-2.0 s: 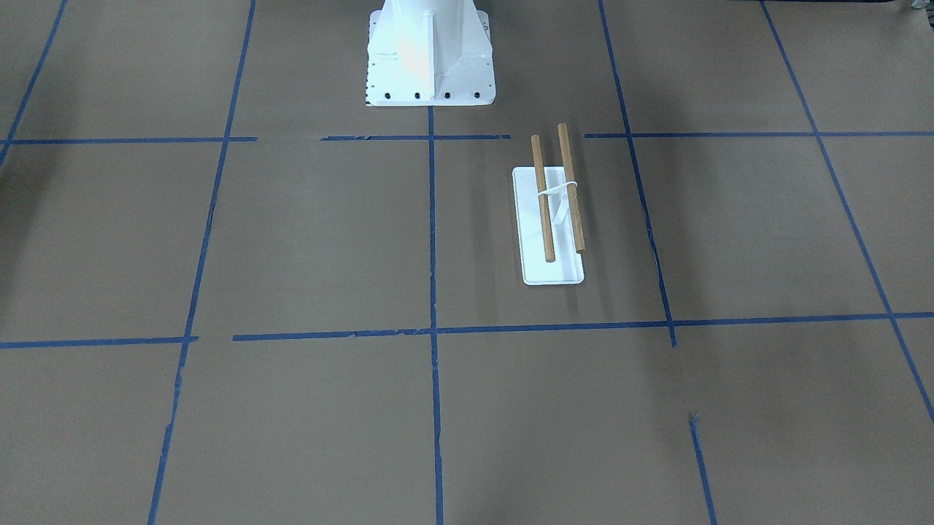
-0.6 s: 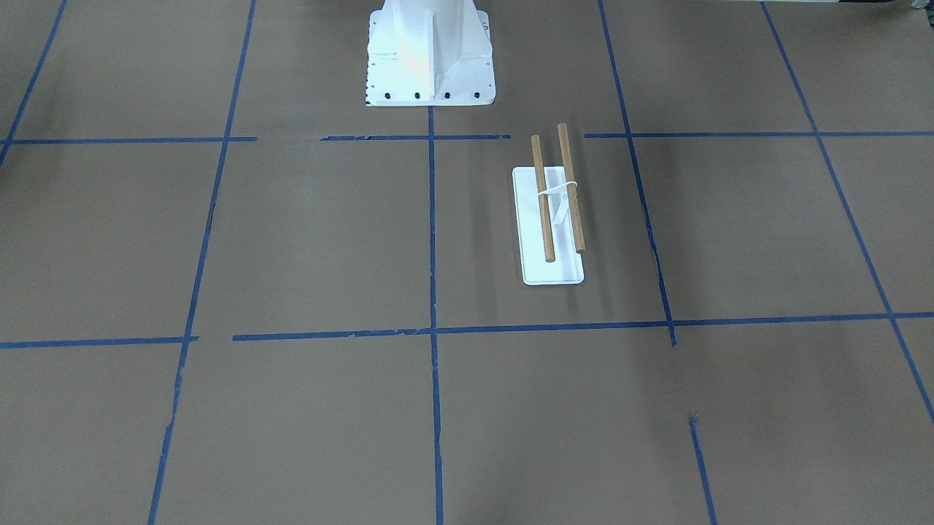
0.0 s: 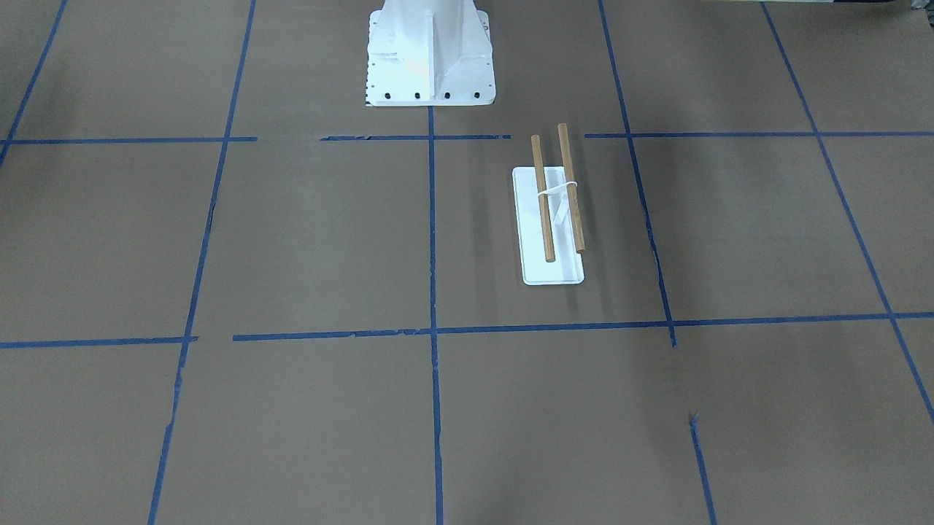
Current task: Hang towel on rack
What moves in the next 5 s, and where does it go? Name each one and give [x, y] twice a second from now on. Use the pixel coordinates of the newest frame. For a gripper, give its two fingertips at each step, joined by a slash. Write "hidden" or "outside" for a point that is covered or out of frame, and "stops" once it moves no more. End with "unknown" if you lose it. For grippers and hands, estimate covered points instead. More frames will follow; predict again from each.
purple towel: hidden hidden hidden hidden [4, 354] [116, 343] [223, 312] [310, 272] [397, 231] [438, 209] [440, 201]
robot's left gripper: outside outside outside outside outside [916, 272]/[855, 260] [772, 269]/[726, 258] [675, 261]/[640, 246] [588, 260]/[550, 241] [521, 255]/[479, 228] [484, 261]/[439, 235]
robot's right gripper: outside outside outside outside outside [71, 342]/[62, 346] [293, 278]/[285, 282] [384, 234]/[376, 238] [418, 209]/[410, 213] [434, 194]/[427, 198] [436, 185]/[429, 190]

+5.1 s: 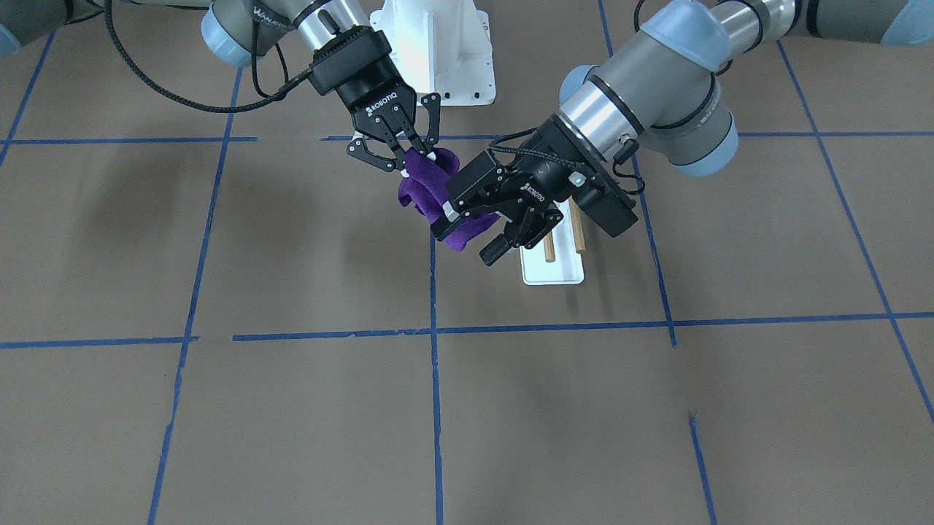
purple towel: [441, 200] [439, 198] [437, 197] [435, 196] [444, 220] [453, 247] [450, 241] [455, 227] [468, 225] [492, 230] [515, 230]
robot's left gripper: [481, 260]/[436, 235] [471, 256]/[429, 233] [463, 237]/[425, 215] [448, 224]/[426, 210] [437, 213]/[434, 211] [437, 212]/[434, 210] [444, 206]/[441, 204] [481, 183]/[479, 181] [471, 186]/[468, 184] [492, 185]/[488, 184] [521, 188]/[517, 187]
robot's right gripper: [436, 185]/[429, 189] [436, 184]/[429, 188] [436, 183]/[429, 188] [436, 184]/[429, 188] [439, 179]/[431, 184] [450, 164]/[416, 186] [451, 145]/[393, 183] [382, 140]/[318, 177] [238, 190]/[164, 217] [127, 221]/[40, 240] [28, 238]/outside

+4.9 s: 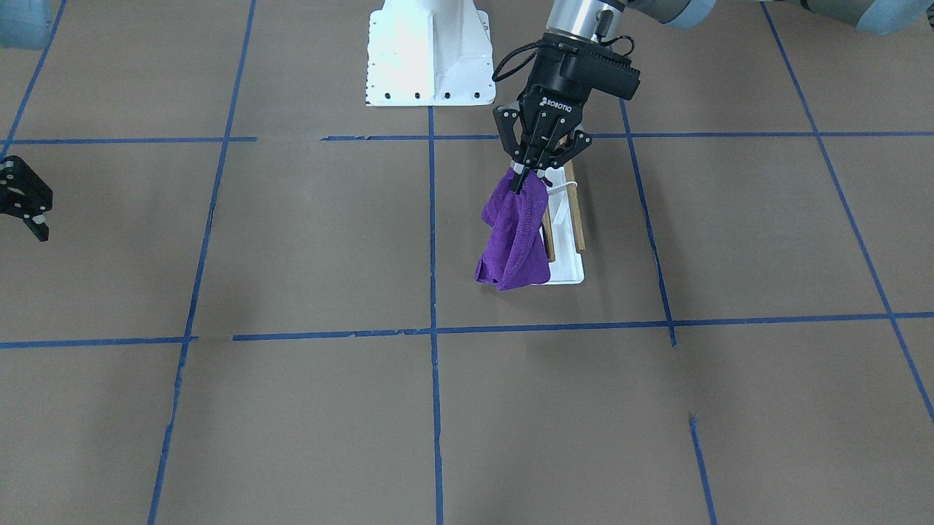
purple towel: [515, 235] [516, 201] [527, 183] [557, 198] [563, 203] [557, 206] [549, 209] stops
robot's left gripper: [520, 193]/[516, 192] [523, 145]/[519, 144] [548, 151]/[545, 150] [605, 176]/[601, 176] [627, 194]/[623, 195] [635, 211]/[630, 211] [655, 206]/[614, 211] [680, 201]/[623, 205] [753, 206]/[688, 206] [874, 226]/[801, 218] outside/[931, 203]
robot's right gripper: [36, 237]/outside [16, 237]/outside [17, 236]/outside [16, 235]/outside [9, 234]/outside [7, 234]/outside [1, 232]/outside outside outside outside outside

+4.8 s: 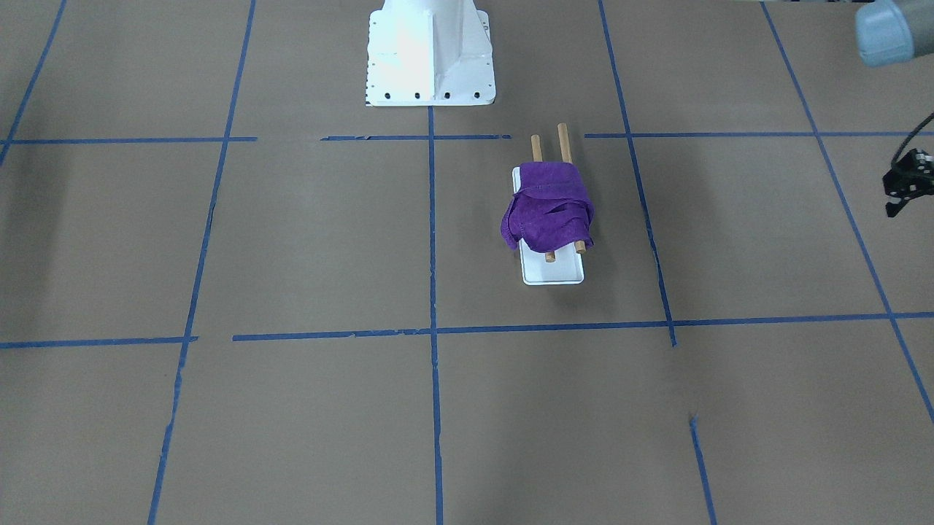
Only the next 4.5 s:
robot's left gripper: outside/[887, 213] outside outside outside outside outside stops

